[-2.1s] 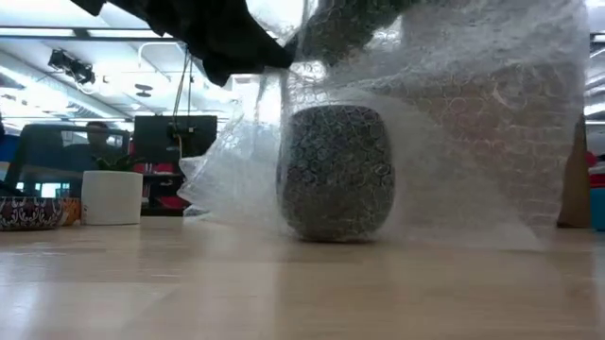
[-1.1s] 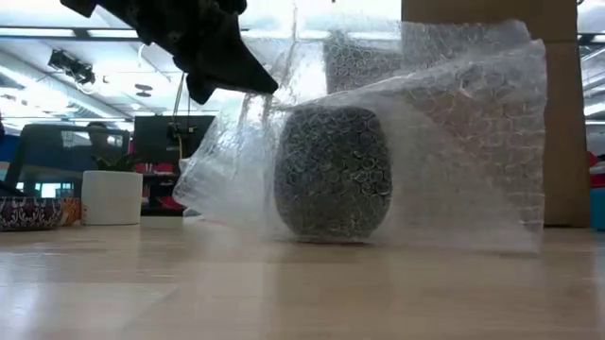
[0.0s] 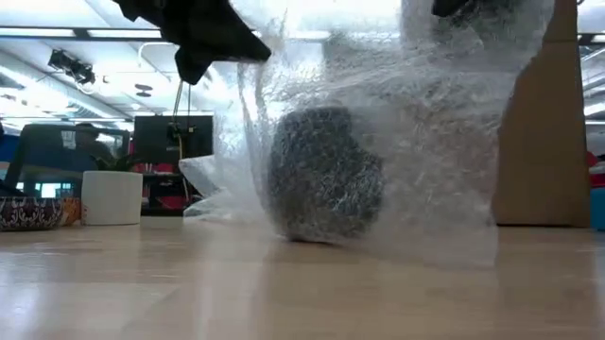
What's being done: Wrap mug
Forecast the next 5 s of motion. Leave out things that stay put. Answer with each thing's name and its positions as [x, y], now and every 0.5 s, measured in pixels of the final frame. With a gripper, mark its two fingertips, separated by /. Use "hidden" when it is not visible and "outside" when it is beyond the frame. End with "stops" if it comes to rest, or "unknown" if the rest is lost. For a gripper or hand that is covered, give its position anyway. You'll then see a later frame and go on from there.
clear bubble wrap sheet: [371, 125] [364, 125] [348, 143] [341, 156] [344, 155] [347, 152] [374, 131] [402, 124] [419, 133] [426, 137] [427, 138]
left gripper: [271, 53]/[266, 61] [268, 59]/[262, 68] [266, 58]/[259, 66] [264, 57]/[257, 64] [262, 59]/[256, 67] [264, 56]/[258, 65] [273, 23]/[265, 32] [305, 5]/[296, 16] [350, 9]/[341, 23] [381, 6]/[371, 20] [395, 1]/[384, 15]
right gripper: [433, 12]/[441, 40] [409, 44]/[417, 48] [325, 38]/[332, 45] [285, 45]/[296, 54] [268, 43]/[283, 52] [282, 18]/[297, 21] outside outside outside outside [442, 12]/[453, 18]

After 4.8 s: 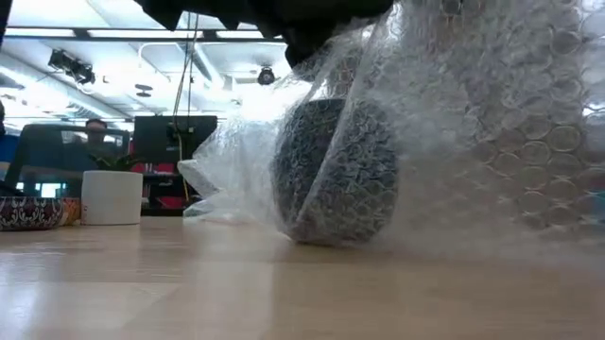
dark mug: [335, 171] [336, 171] [335, 171] [338, 171] [343, 171] [346, 171] stops
clear bubble wrap sheet: [427, 138] [427, 138] [427, 138] [430, 145] [430, 153] [427, 170] [444, 162] [440, 139] [424, 125] [408, 121] [378, 130]
left gripper: [394, 0]/[383, 14] [396, 3]/[385, 17] [389, 0]/[378, 11] [307, 21]/[297, 6] [198, 108]/[210, 69] [208, 142]/[206, 99] [282, 94]/[275, 110] [291, 98]/[284, 113] [300, 98]/[292, 112] [303, 95]/[295, 109] [309, 94]/[301, 106]
right gripper: [442, 11]/[453, 17] [442, 13]/[453, 19] [438, 21]/[451, 28] [459, 17]/[470, 23] [494, 33]/[504, 41] [532, 96]/[541, 103] [497, 78]/[507, 87] [407, 71]/[418, 79] [349, 50]/[361, 61] [305, 24]/[317, 37] [286, 51]/[301, 60]

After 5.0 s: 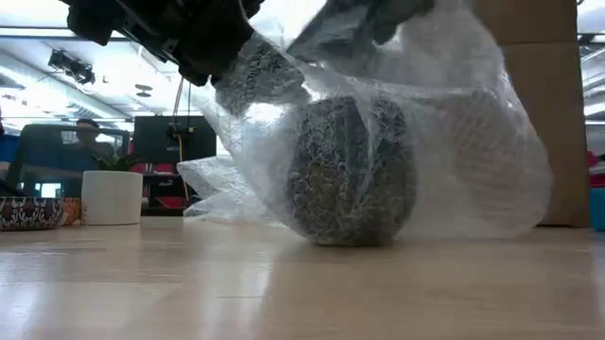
dark mug: [351, 171] [352, 171] [353, 171] [353, 171] [352, 171] [351, 171] [350, 171] [350, 171] [349, 171] [332, 171] [328, 172]
clear bubble wrap sheet: [378, 130] [386, 142] [389, 144] [389, 147] [396, 141] [400, 133] [400, 127] [399, 126] [397, 125] [406, 127] [388, 134]
left gripper: [309, 94]/[301, 106] [302, 76]/[291, 91] [265, 35]/[255, 57] [258, 21]/[241, 32] [284, 34]/[273, 43] [294, 40]/[286, 48] [295, 40]/[288, 50] [299, 42]/[293, 52] [303, 43]/[297, 53] [297, 44]/[290, 56] [294, 57]/[287, 69]
right gripper: [286, 51]/[301, 60] [310, 65]/[324, 76] [328, 75]/[342, 82] [340, 82]/[354, 87] [329, 73]/[342, 80] [310, 56]/[323, 67] [296, 43]/[308, 56] outside outside outside outside

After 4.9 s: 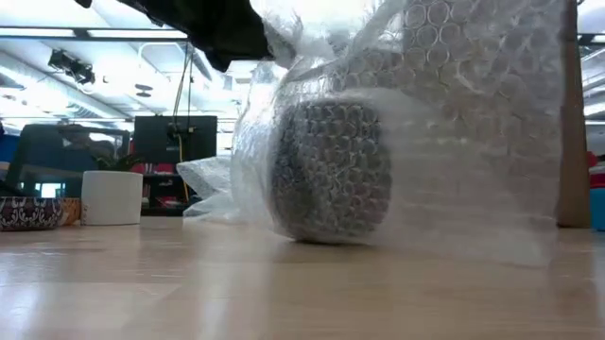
clear bubble wrap sheet: [399, 130] [346, 146] [346, 145] [350, 144] [339, 144] [335, 150] [336, 151] [336, 157] [337, 162] [341, 165] [344, 164]
left gripper: [296, 54]/[288, 66] [286, 70]/[280, 80] [284, 79]/[277, 90] [286, 86]/[279, 95] [286, 96]/[280, 105] [286, 100]/[279, 108] [285, 102]/[278, 110] [282, 97]/[276, 106] [282, 95]/[276, 104] [289, 95]/[282, 104] [297, 110]/[286, 119]
right gripper: outside [369, 0]/[383, 0] [329, 38]/[340, 46] [334, 6]/[348, 8] [328, 0]/[342, 0] [321, 2]/[331, 14] [313, 2]/[322, 17] [298, 36]/[309, 41] [305, 67]/[316, 71] [318, 91]/[331, 97] [326, 111]/[340, 116]

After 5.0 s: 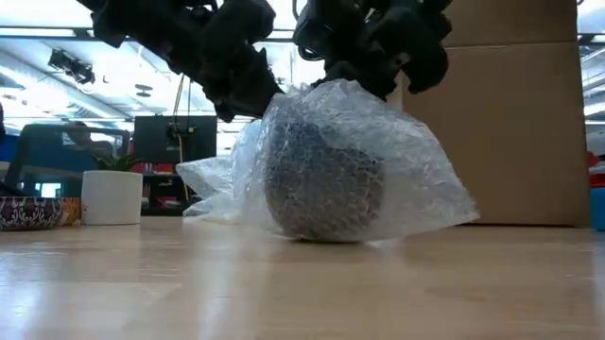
dark mug: [324, 172] [339, 170] [338, 173] [346, 174] [346, 174] [346, 174] [349, 174] [356, 173] [364, 171] stops
clear bubble wrap sheet: [344, 164] [364, 161] [372, 162] [378, 162] [378, 162] [377, 164] [383, 165] [395, 164] [411, 162] [417, 161] [416, 161]
left gripper: [297, 110]/[286, 119] [316, 84]/[304, 97] [341, 84]/[329, 95] [344, 92]/[331, 101] [342, 93]/[329, 101] [341, 93]/[328, 102] [280, 67]/[271, 74] [257, 119]/[250, 125] [288, 111]/[277, 130] [316, 79]/[302, 105] [330, 82]/[315, 104]
right gripper: [326, 111]/[340, 116] [342, 115]/[356, 118] [348, 113]/[362, 116] [354, 89]/[365, 93] [316, 36]/[327, 42] [338, 90]/[351, 93] [340, 110]/[353, 113] [348, 117]/[361, 121] [366, 117]/[379, 121] [372, 118]/[385, 121] [367, 107]/[380, 110]

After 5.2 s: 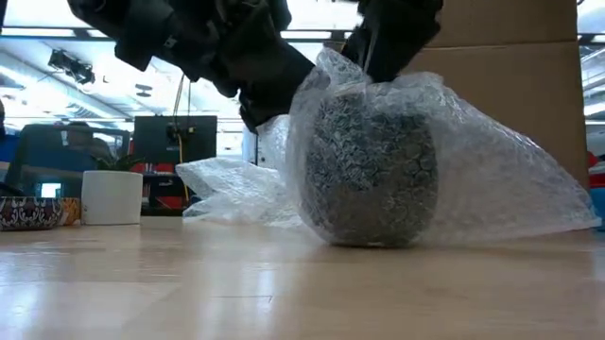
dark mug: [369, 170] [380, 170] [380, 170] [379, 170] [381, 171] [384, 171] [385, 171] [389, 171] [396, 171] [400, 171] [404, 171]
clear bubble wrap sheet: [417, 161] [423, 161] [423, 163] [423, 164] [427, 165] [428, 165] [428, 164] [431, 165] [435, 164] stops
left gripper: [333, 85]/[319, 107] [346, 87]/[330, 109] [346, 87]/[330, 109] [326, 23]/[330, 46] [273, 67]/[268, 77] [264, 76]/[257, 84] [274, 63]/[268, 72] [278, 25]/[285, 50] [274, 34]/[282, 59] [306, 54]/[306, 77] [338, 74]/[330, 96]
right gripper: [365, 83]/[377, 88] [350, 31]/[356, 33] [344, 80]/[354, 85] [348, 101]/[360, 105] [360, 118]/[374, 121] [373, 95]/[384, 98] [355, 96]/[368, 99] [364, 126]/[377, 128] [375, 84]/[386, 87] [386, 90]/[398, 93] [397, 96]/[410, 99]

